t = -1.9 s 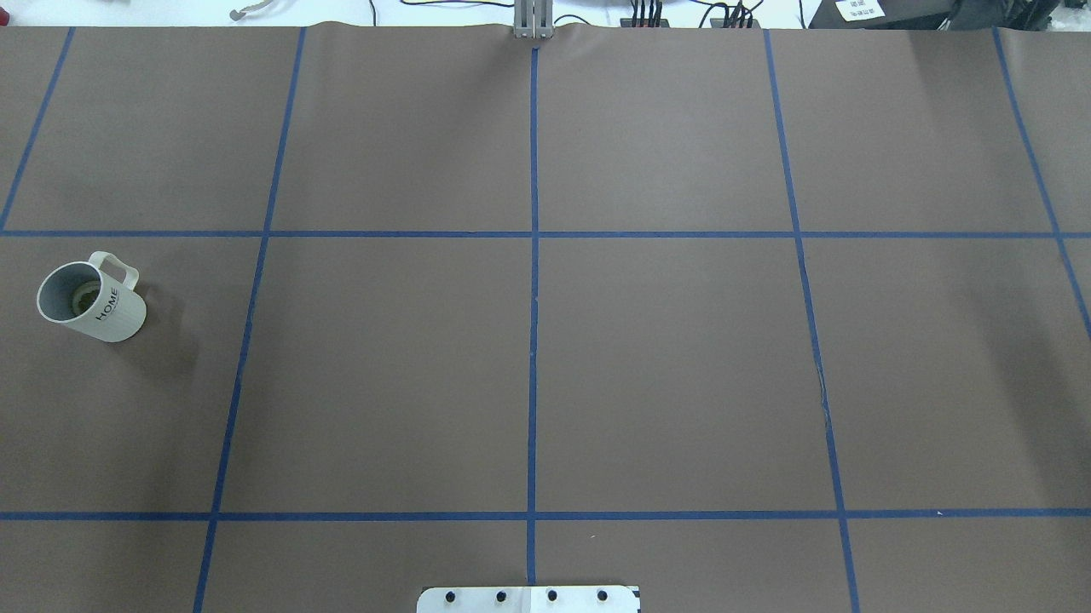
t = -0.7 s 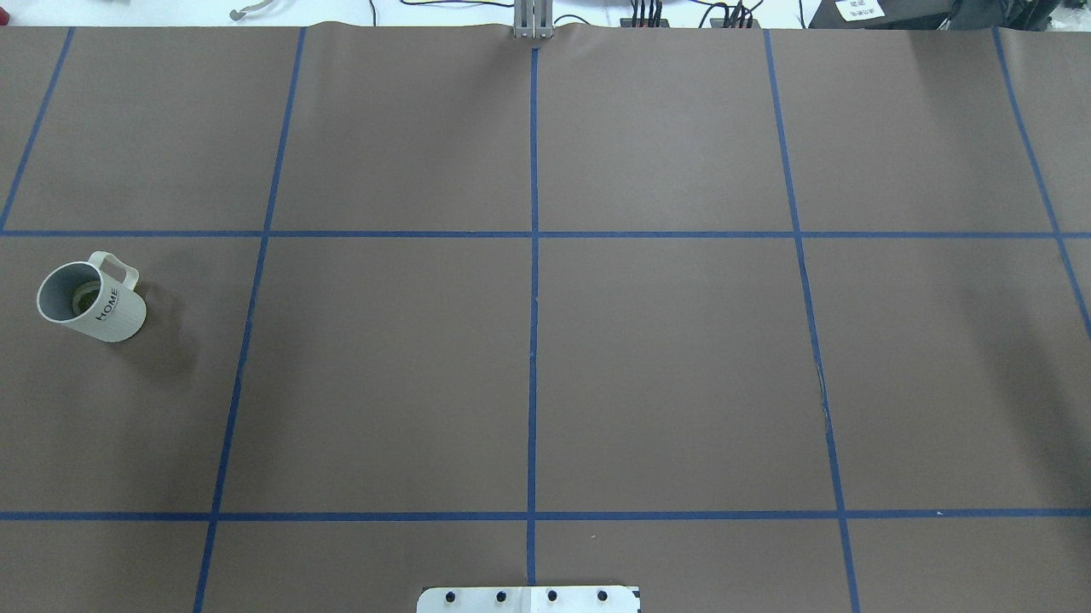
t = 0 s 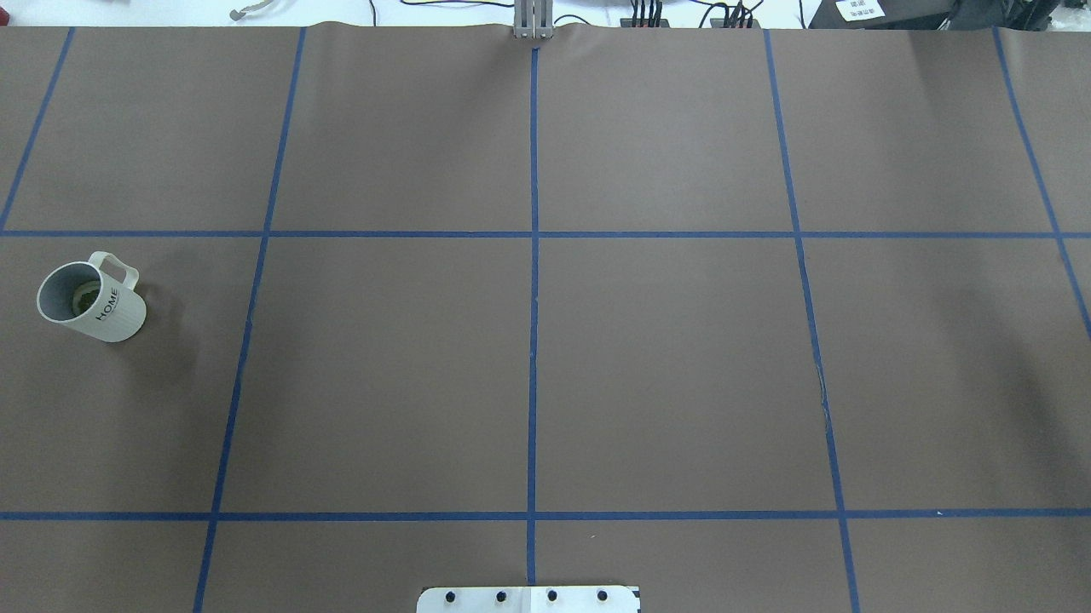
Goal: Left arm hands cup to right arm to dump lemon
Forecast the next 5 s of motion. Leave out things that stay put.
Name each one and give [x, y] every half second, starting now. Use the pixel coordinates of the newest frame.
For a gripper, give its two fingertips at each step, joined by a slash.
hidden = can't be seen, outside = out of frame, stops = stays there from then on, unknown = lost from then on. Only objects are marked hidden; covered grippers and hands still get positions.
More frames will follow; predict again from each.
white HOME mug: [94, 300] [94, 300] [94, 300] [95, 299] [101, 297] [116, 287] [205, 209] [294, 130] [380, 91] [458, 86] [476, 96]
robot's left gripper: outside outside [1, 251]/[62, 260] [15, 273]/[73, 282] [56, 285]/[66, 287] [66, 282]/[68, 282] [100, 203]/[102, 204] [210, 103]/[213, 103] [355, 86]/[358, 85] [408, 81]/[410, 80] [423, 83]/[426, 82]
robot's right gripper: outside [1027, 165]/[1085, 127] [1001, 164]/[1057, 127] [999, 165]/[1056, 128] [1000, 165]/[1056, 128] [990, 152]/[1045, 112] [905, 94]/[957, 49] [750, 70]/[803, 14] [621, 82]/[678, 20] [541, 115]/[602, 53] [498, 161]/[561, 100]

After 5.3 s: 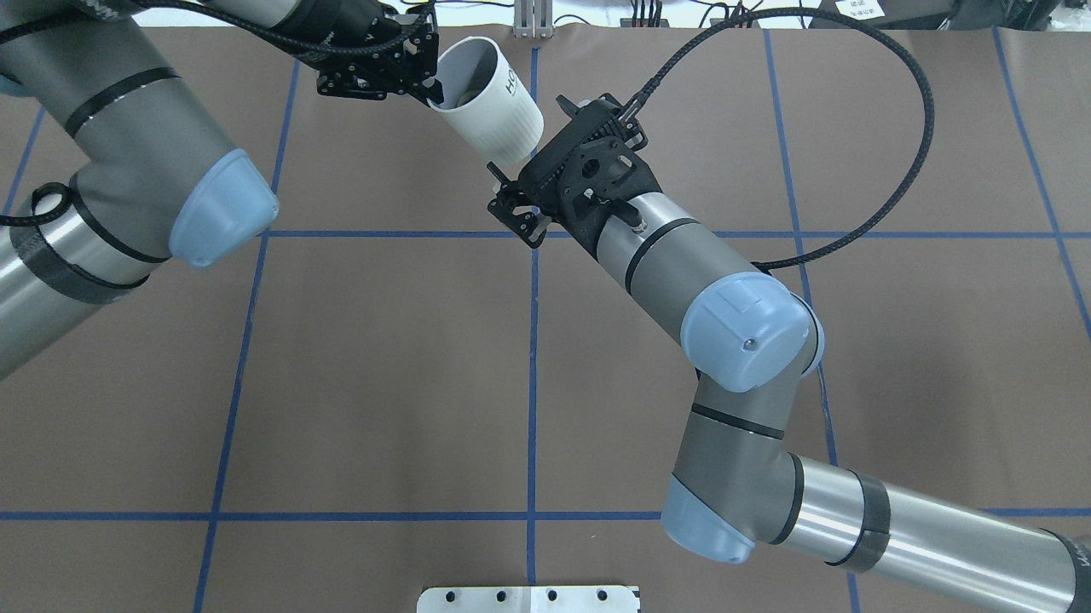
white HOME mug: [488, 102] [504, 115] [515, 121] [522, 126] [528, 128] [542, 139] [566, 128] [631, 88] [713, 66] [853, 108] [980, 162]
lemon slice: hidden hidden [503, 131] [511, 134] [519, 137] [534, 151] hidden hidden hidden hidden hidden
robot's left gripper: [435, 97]/[438, 96] [452, 117]/[455, 116] [464, 128]/[467, 126] [475, 137]/[478, 136] [482, 140]/[485, 138] [462, 140]/[497, 126] [368, 102]/[441, 73] [234, 85]/[302, 79] [91, 93]/[152, 111] outside/[31, 129] outside/[9, 140]
robot's right gripper: [495, 168]/[557, 107] [496, 171]/[558, 110] [498, 172]/[560, 111] [498, 172]/[560, 111] [500, 165]/[561, 107] [517, 180]/[574, 131] [528, 168]/[593, 135] [579, 107]/[645, 94] [680, 86]/[746, 75] [821, 133]/[883, 121] [995, 199]/[1049, 189]

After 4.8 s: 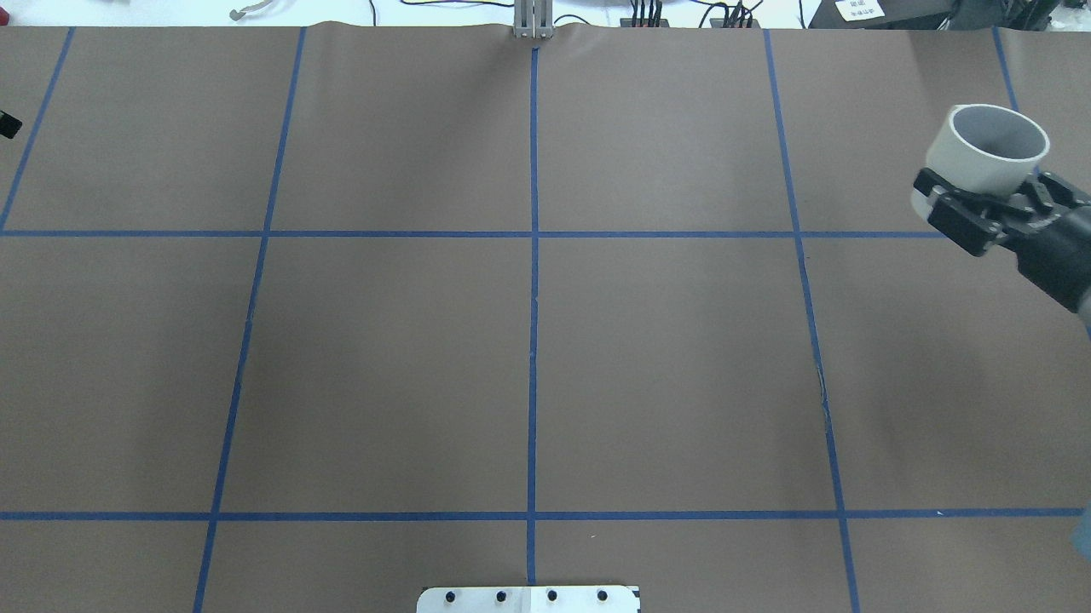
robot's left gripper: outside/[16, 132] outside outside outside outside outside outside stops
robot's right gripper: [916, 171]/[975, 158] [1057, 219]/outside outside outside outside outside outside outside outside outside outside

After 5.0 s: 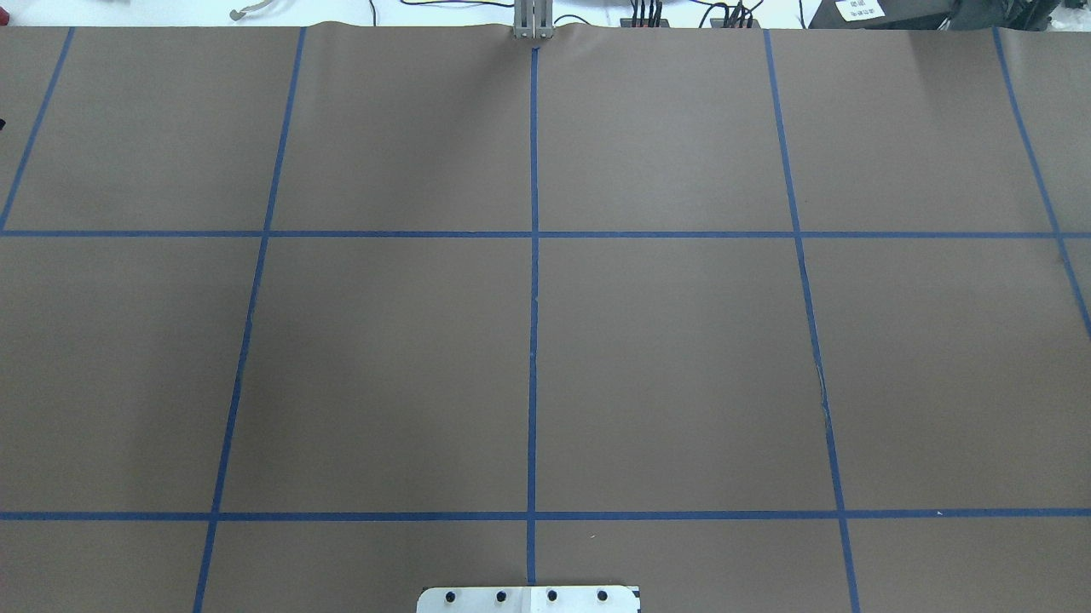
white HOME mug: hidden hidden hidden hidden hidden hidden [1052, 46] [874, 54] [699, 89] [622, 111] [584, 128]
robot's left gripper: outside outside outside outside/[1, 131] outside/[39, 99] [91, 85]/[162, 76] [239, 109]/[313, 85] [347, 129]/[423, 91] [410, 121]/[483, 69] [431, 136]/[503, 83] [449, 154]/[521, 103]
robot's right gripper: outside outside outside outside outside outside [962, 71]/[1020, 40] [807, 82]/[868, 53] [659, 118]/[723, 86] [592, 140]/[658, 105] [561, 156]/[627, 122]

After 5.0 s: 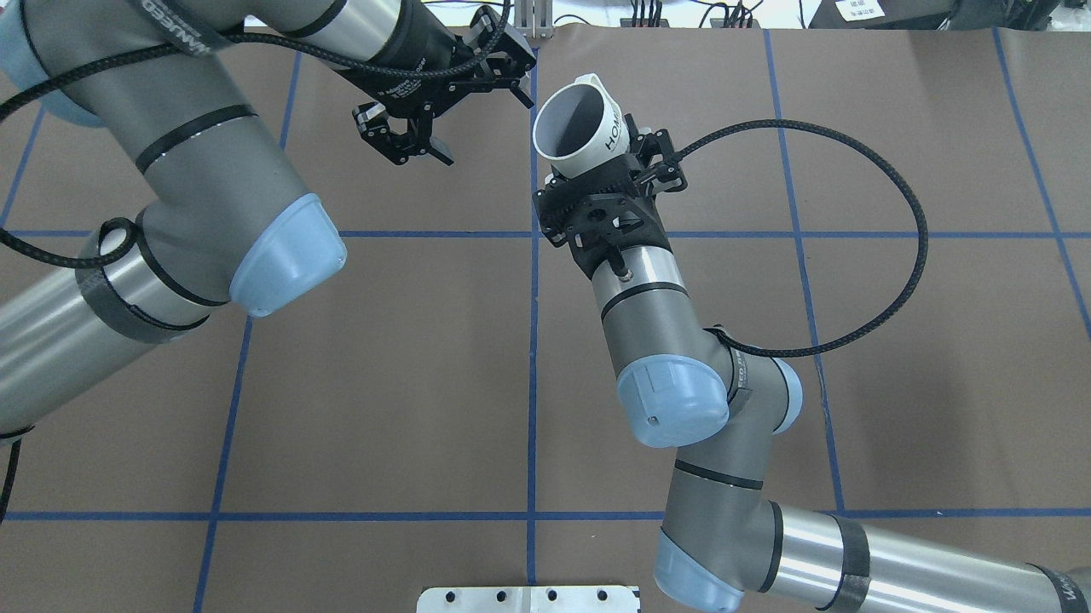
white HOME mug: [581, 129] [576, 135] [574, 136] [573, 138] [573, 140] [573, 142] [576, 145] [575, 160] [573, 143] [547, 118] [500, 103]
robot's left gripper: [452, 155]/[524, 104] [496, 156]/[534, 131] [512, 163]/[537, 148] [517, 166]/[541, 152] [519, 166]/[540, 153] [527, 161]/[529, 160] [526, 161]/[528, 160] [527, 160]/[529, 159] [524, 151]/[526, 150] [499, 125]/[501, 124] [455, 106]/[456, 105]
robot's right gripper: [559, 157]/[625, 123] [552, 162]/[618, 128] [551, 162]/[618, 128] [549, 164]/[616, 130] [547, 168]/[613, 134] [547, 169]/[614, 135] [547, 175]/[621, 137] [539, 201]/[614, 165] [536, 236]/[614, 200] [542, 233]/[626, 196] [551, 187]/[636, 148]

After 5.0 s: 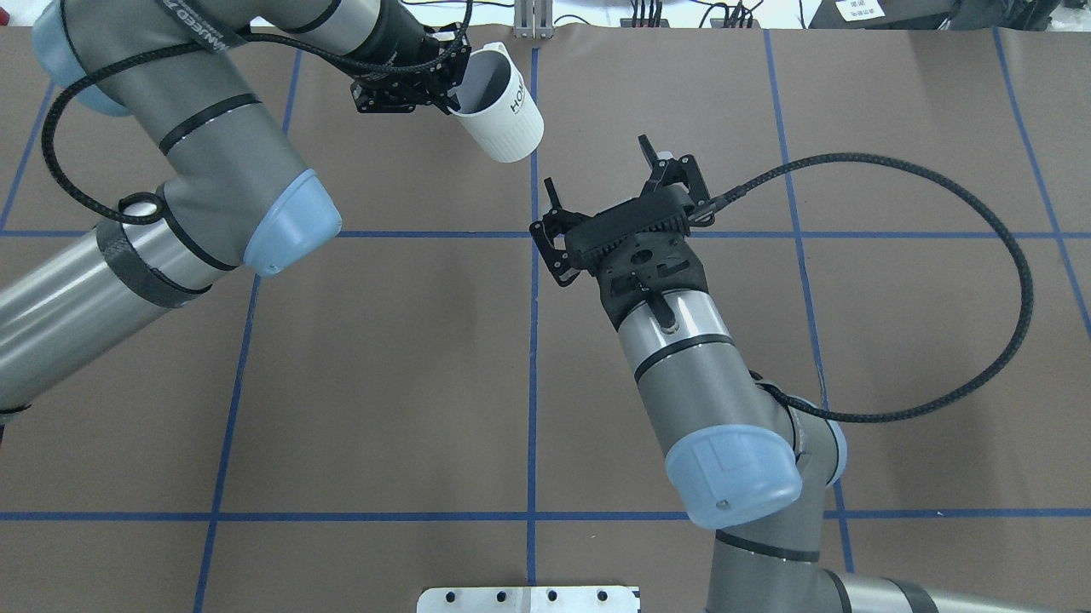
white HOME mug: [496, 102] [435, 123] [361, 146] [278, 177] [136, 236] [111, 260] [109, 273] stops
robot's left gripper: [450, 107]/[452, 106] [394, 119]/[396, 119] [311, 142]/[313, 142] [185, 181]/[187, 181] [87, 224]/[88, 224] [67, 248]/[69, 249] [70, 257]/[77, 259] [2, 222]/[57, 235] outside outside outside
robot's right gripper: [554, 180]/[639, 140] [622, 93]/[700, 52] [710, 70]/[786, 39] [801, 73]/[876, 55] [886, 69]/[957, 50] [972, 67]/[1036, 44] [1017, 71]/[1081, 49] [1056, 78]/outside outside outside outside

